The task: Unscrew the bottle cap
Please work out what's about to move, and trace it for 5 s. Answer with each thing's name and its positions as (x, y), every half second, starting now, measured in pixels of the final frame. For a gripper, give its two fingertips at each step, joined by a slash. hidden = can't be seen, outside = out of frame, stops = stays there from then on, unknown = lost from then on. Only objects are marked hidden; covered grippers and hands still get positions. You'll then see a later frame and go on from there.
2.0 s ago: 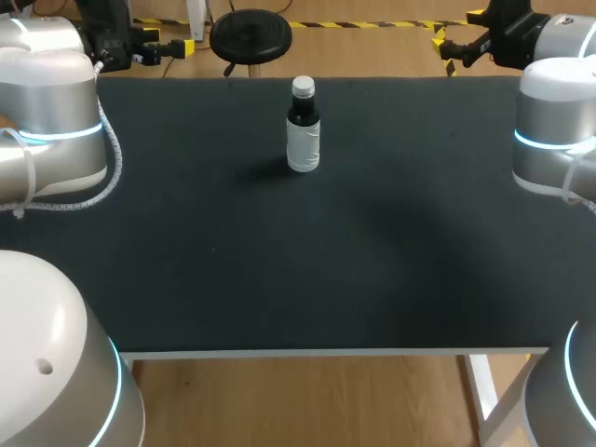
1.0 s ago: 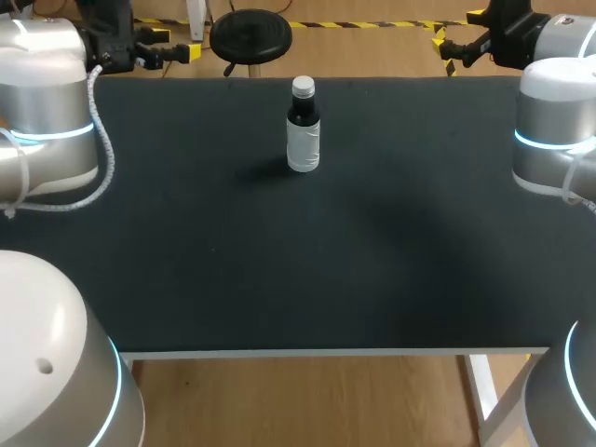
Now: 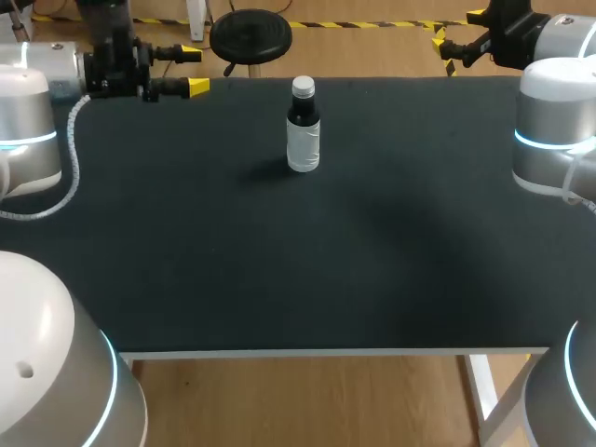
robot's left gripper: (202, 54)/(208, 79) (202, 54)/(210, 77) (227, 62)/(229, 91) (250, 79)/(249, 107) (267, 85)/(264, 113) (283, 83)/(279, 111) (296, 86)/(290, 112) (305, 86)/(299, 112) (312, 88)/(305, 114) (314, 87)/(306, 112) (312, 91)/(308, 105)

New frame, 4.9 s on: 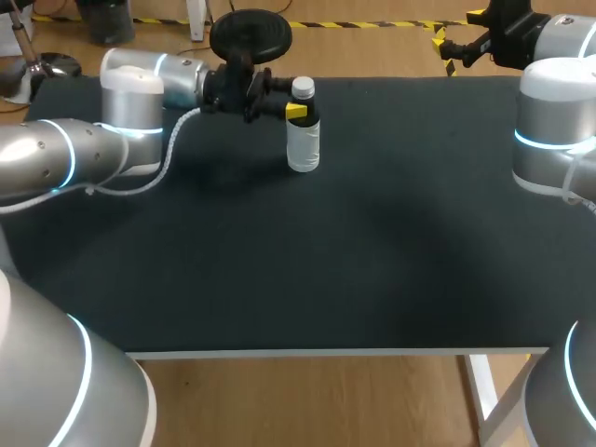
robot's right gripper: (432, 42)/(462, 19) (432, 42)/(462, 19) (432, 42)/(462, 19) (432, 42)/(462, 19) (432, 42)/(462, 19) (432, 42)/(462, 19) (432, 42)/(462, 19) (432, 42)/(462, 19) (413, 46)/(433, 21) (387, 61)/(400, 37) (357, 78)/(366, 53)

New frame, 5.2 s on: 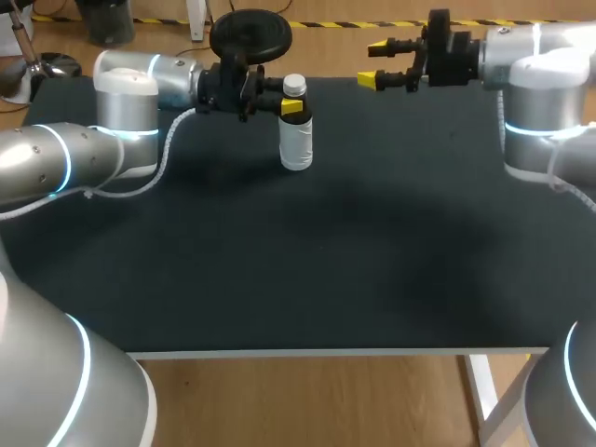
robot's right gripper: (355, 76)/(364, 52) (356, 76)/(364, 52) (350, 75)/(360, 49) (326, 76)/(344, 52) (301, 75)/(323, 51) (282, 76)/(308, 53) (272, 79)/(301, 57) (272, 83)/(304, 65) (270, 86)/(303, 70) (275, 83)/(298, 72) (281, 80)/(296, 73)

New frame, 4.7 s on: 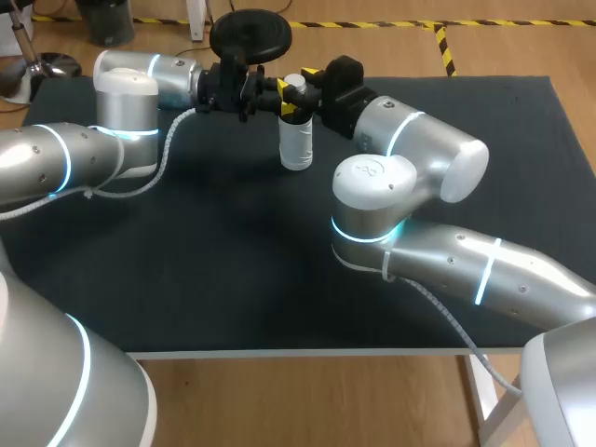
white bottle cap: (294, 85) (294, 85) (294, 86) (293, 87) (292, 87) (291, 87) (290, 88) (292, 86) (298, 76) (310, 66) (349, 69)
robot's right gripper: (278, 82)/(298, 72) (281, 80)/(295, 74) (279, 82)/(291, 75) (281, 85)/(288, 76) (283, 86)/(284, 77) (286, 89)/(282, 79) (285, 90)/(277, 81) (289, 88)/(280, 80) (292, 83)/(284, 74) (305, 67)/(297, 56) (345, 73)/(336, 63)

